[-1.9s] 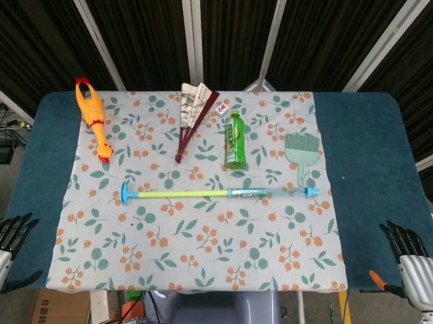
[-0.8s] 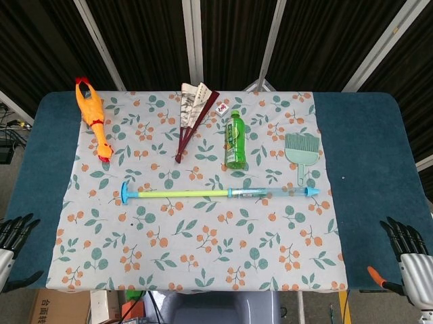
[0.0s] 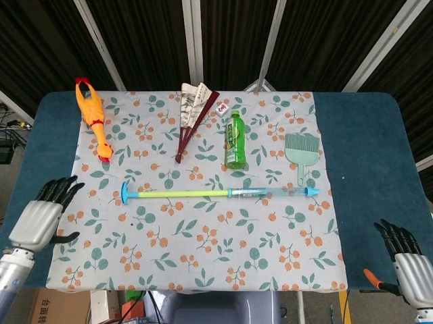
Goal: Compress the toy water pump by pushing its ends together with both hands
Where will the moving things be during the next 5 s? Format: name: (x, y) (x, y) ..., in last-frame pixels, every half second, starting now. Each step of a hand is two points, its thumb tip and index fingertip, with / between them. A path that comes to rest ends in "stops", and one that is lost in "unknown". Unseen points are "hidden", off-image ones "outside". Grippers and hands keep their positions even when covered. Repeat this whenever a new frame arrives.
blue and green toy water pump: (221, 193) (221, 193) (221, 193) (221, 193) (221, 193) (221, 193) (221, 196) (220, 201) (218, 204) stops
left robot hand: (78, 234)/(84, 184) (129, 214)/(134, 185) (142, 202)/(145, 184) (137, 198)/(139, 185) (138, 199)/(140, 188) (139, 200)/(141, 190) (139, 204)/(142, 193) (136, 210)/(139, 199) (130, 208)/(132, 198) stops
right robot hand: (364, 270)/(374, 223) (366, 270)/(376, 223) (366, 270)/(377, 223) (366, 270)/(376, 223) (366, 270)/(377, 223) (366, 269)/(377, 223) (366, 269)/(377, 223) (364, 269)/(374, 223) (341, 255)/(347, 210) (311, 231)/(311, 188) (303, 225)/(297, 189)

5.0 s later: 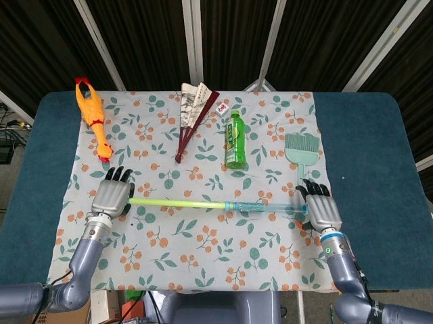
left robot hand: (129, 206)/(131, 196) (132, 207)/(134, 197) (132, 206)/(134, 196) (132, 207)/(134, 197) (131, 207)/(133, 197) (131, 207)/(133, 197) (134, 208)/(136, 198) (141, 211)/(143, 201) (148, 211)/(150, 200) (152, 209)/(154, 199) (161, 211)/(163, 201)
right robot hand: (303, 225)/(296, 188) (306, 221)/(300, 198) (309, 223)/(304, 200) (307, 222)/(303, 204) (309, 219)/(305, 207) (310, 218)/(306, 205) (309, 216)/(305, 204) (304, 215)/(300, 204) (292, 214)/(288, 202) (281, 217)/(277, 205) (274, 218)/(269, 207)

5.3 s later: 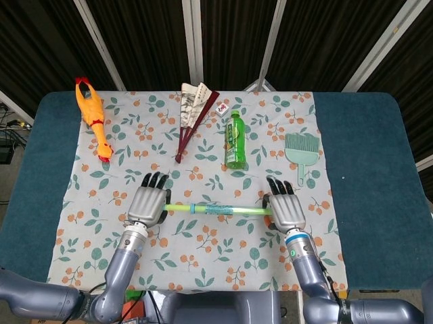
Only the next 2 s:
blue and green toy water pump: (218, 209) (221, 212) (224, 214) stops
left robot hand: (166, 213)/(168, 202) (171, 215)/(174, 204) (169, 219)/(174, 198) (146, 221)/(152, 179) (106, 232)/(109, 182)
right robot hand: (270, 219)/(265, 207) (268, 222)/(263, 208) (270, 226)/(262, 198) (289, 225)/(284, 184) (320, 232)/(319, 195)

